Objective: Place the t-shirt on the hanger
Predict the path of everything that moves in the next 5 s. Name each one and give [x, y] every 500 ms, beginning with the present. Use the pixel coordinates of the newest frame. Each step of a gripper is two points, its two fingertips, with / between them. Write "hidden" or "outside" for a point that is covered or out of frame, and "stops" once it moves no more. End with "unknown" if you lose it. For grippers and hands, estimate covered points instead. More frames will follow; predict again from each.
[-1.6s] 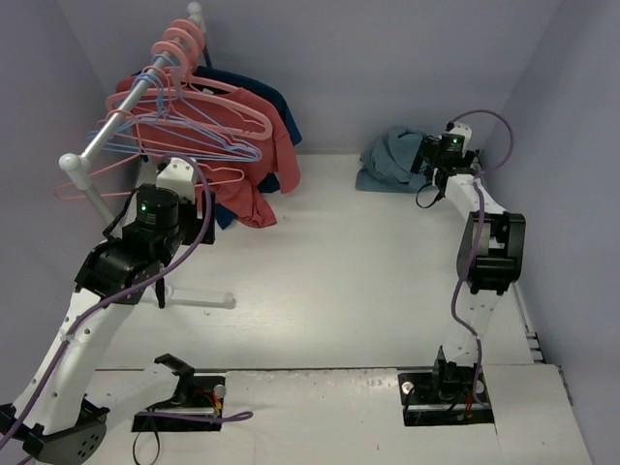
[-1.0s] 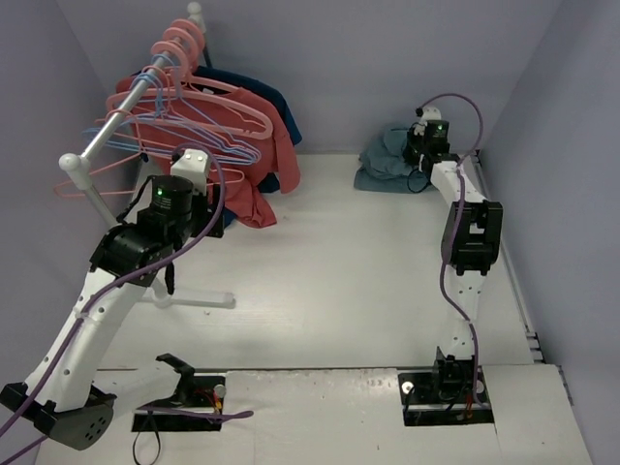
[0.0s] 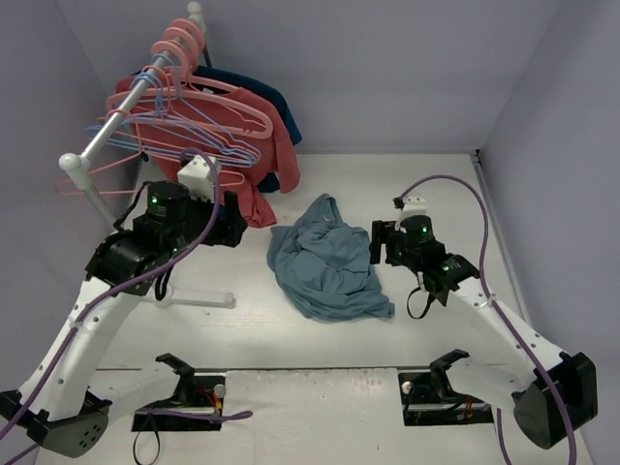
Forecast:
teal t-shirt: [327, 266] [327, 266] [327, 266] [327, 266] [327, 266] [325, 261] [309, 217] [296, 183] [306, 241] [312, 276] [313, 276]
robot's left gripper: [217, 217]/[247, 223] [270, 263]/[295, 271] [273, 277]/[298, 282] [290, 239]/[316, 242] [291, 226]/[312, 228] [310, 234]/[312, 235] [307, 162]/[309, 163] [297, 150]/[300, 151] [293, 254]/[313, 265] [331, 277]/[349, 288] [341, 272]/[354, 280]
robot's right gripper: [370, 246]/[400, 243] [344, 255]/[369, 248] [333, 249]/[355, 235] [339, 194]/[355, 187] [329, 214]/[344, 208] [328, 209]/[331, 208] [362, 130]/[365, 129] [377, 130]/[381, 129] [382, 235]/[385, 235] [393, 252]/[396, 253] [395, 253]/[398, 254]

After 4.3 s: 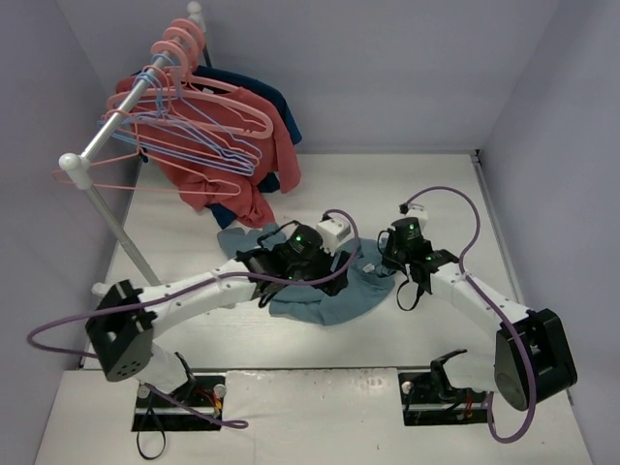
teal t-shirt: [312, 276] [313, 276] [313, 275] [314, 273] [314, 268] [306, 272] [298, 277] [298, 277] [298, 277] [300, 276] [301, 272]
robot's left gripper: [326, 268]/[345, 281] [340, 269]/[356, 278] [339, 279]/[352, 286] [339, 284]/[340, 285] [314, 244]/[316, 246] [272, 269]/[274, 270] [272, 269]/[274, 270] [271, 268]/[273, 269] [268, 267]/[274, 269] [269, 267]/[282, 273] [280, 266]/[283, 267]
robot's right gripper: [385, 255]/[388, 256] [394, 252]/[397, 253] [395, 253]/[398, 253] [396, 250]/[399, 251] [387, 231]/[390, 231] [340, 240]/[357, 238] [348, 246]/[360, 241] [335, 248]/[345, 240] [338, 250]/[339, 249] [354, 245]/[356, 243] [362, 245]/[365, 244]

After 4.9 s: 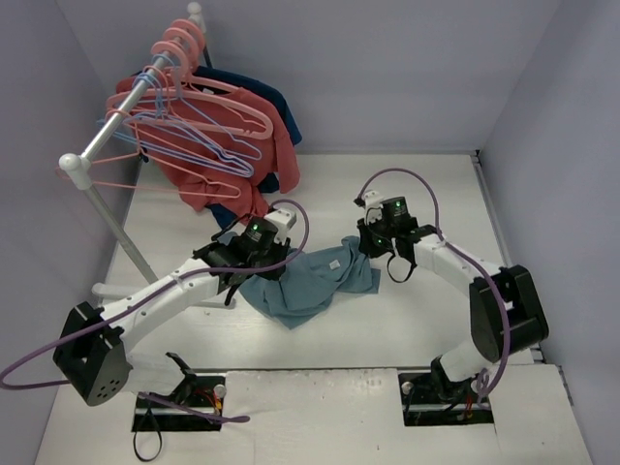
teal t-shirt: [300, 275] [302, 258] [304, 241] [312, 219] [337, 184] [341, 197] [331, 244] [327, 263] stops
robot's left gripper: [278, 265]/[284, 267] [281, 270]/[286, 272] [282, 264]/[283, 265] [270, 197]/[272, 198] [265, 147]/[267, 148] [272, 139]/[274, 141] [288, 268]/[290, 268] [273, 228]/[300, 234] [218, 280]/[245, 278] [201, 287]/[228, 284] [195, 290]/[223, 287]
robot's right gripper: [360, 248]/[362, 247] [364, 239]/[367, 238] [368, 234]/[371, 233] [392, 178]/[395, 177] [406, 127]/[410, 125] [378, 141]/[382, 139] [376, 264]/[380, 263] [354, 223]/[378, 213] [261, 182]/[274, 158] [203, 208]/[209, 183] [195, 207]/[203, 181]

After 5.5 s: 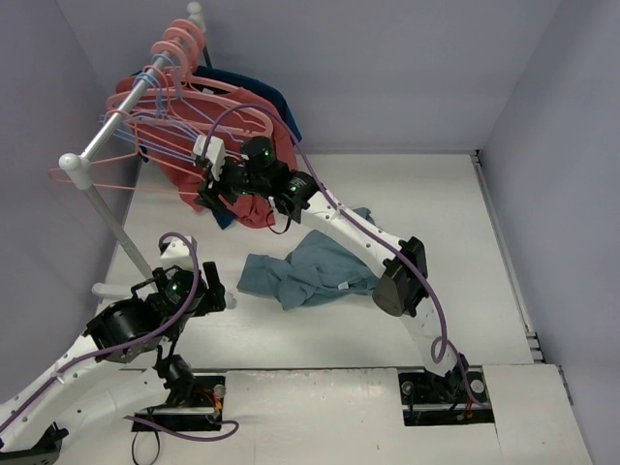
thin pink wire hanger: [141, 167] [143, 164] [143, 161] [142, 159] [141, 155] [159, 162] [234, 222] [334, 212] [395, 205] [403, 205] [395, 205]
robot's left gripper: [195, 290]/[223, 287] [196, 289]/[224, 288] [196, 289]/[224, 288] [196, 289]/[224, 288] [196, 287]/[224, 286] [194, 283]/[223, 283] [201, 279]/[230, 280] [256, 263]/[282, 267] [301, 270]/[326, 274] [303, 274]/[318, 277] [304, 280]/[306, 281]
robot's right gripper: [194, 203]/[201, 180] [193, 192]/[196, 182] [195, 188]/[196, 185] [193, 187]/[194, 183] [196, 184]/[198, 181] [217, 197]/[218, 194] [292, 254]/[294, 251] [360, 250]/[363, 248] [403, 243]/[407, 242] stops

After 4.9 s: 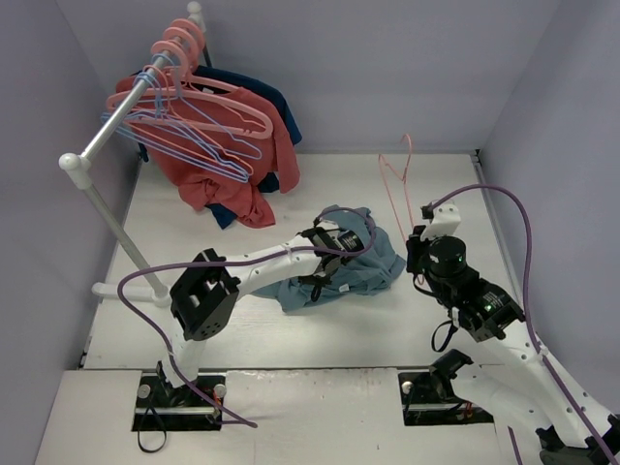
teal t-shirt: [327, 263] [321, 259] [315, 256] [309, 256] [303, 257] [299, 257] [299, 257] [301, 255] [301, 242] [295, 245] [292, 246]
thin pink wire hanger: [401, 204] [378, 207] [354, 210] [338, 222] [322, 236] [319, 239] [315, 239] [305, 232] [293, 208] [291, 203] [291, 200]
robot's left gripper: [305, 281]/[310, 282] [294, 234]/[296, 235] [255, 192]/[257, 193] [235, 198]/[237, 199] [226, 208]/[229, 209] [219, 206]/[222, 207] [229, 204]/[231, 205] [247, 205]/[249, 206] [264, 174]/[266, 175] [276, 169]/[278, 171] [269, 196]/[272, 197]
robot's right gripper: [407, 242]/[410, 242] [400, 246]/[403, 244] [383, 257]/[385, 255] [369, 271]/[371, 268] [359, 277]/[361, 274] [358, 274]/[359, 272] [354, 276]/[355, 273] [351, 264]/[353, 261] [343, 245]/[344, 242] [339, 224]/[340, 220] [341, 240]/[342, 237]

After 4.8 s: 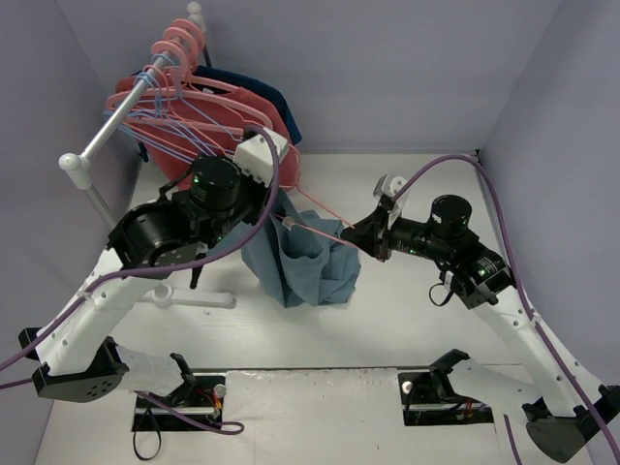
teal t-shirt: [293, 248] [292, 242] [289, 237] [285, 236] [281, 236] [276, 237] [270, 239] [264, 242] [261, 246] [261, 251] [262, 252]
thin pink wire hanger: [292, 204] [290, 193] [287, 184] [282, 181] [277, 184] [276, 188] [274, 194] [271, 202] [268, 206] [268, 208] [267, 201]
robot's left gripper: [266, 185]/[269, 187] [279, 184]/[282, 185] [281, 160]/[284, 162] [270, 155]/[284, 165] [218, 153]/[236, 169] [242, 163]/[251, 183] [253, 172]/[258, 189] [254, 191]/[255, 195] [256, 194]/[258, 202] [260, 204]/[261, 207] [256, 206]/[257, 209]
robot's right gripper: [341, 233]/[343, 230] [338, 234]/[340, 231] [329, 209]/[331, 206] [326, 211]/[327, 208] [324, 211]/[326, 208] [321, 216]/[323, 213] [318, 220]/[319, 216] [317, 222]/[318, 219] [316, 224]/[317, 221] [318, 219]/[320, 211] [339, 196]/[360, 176]

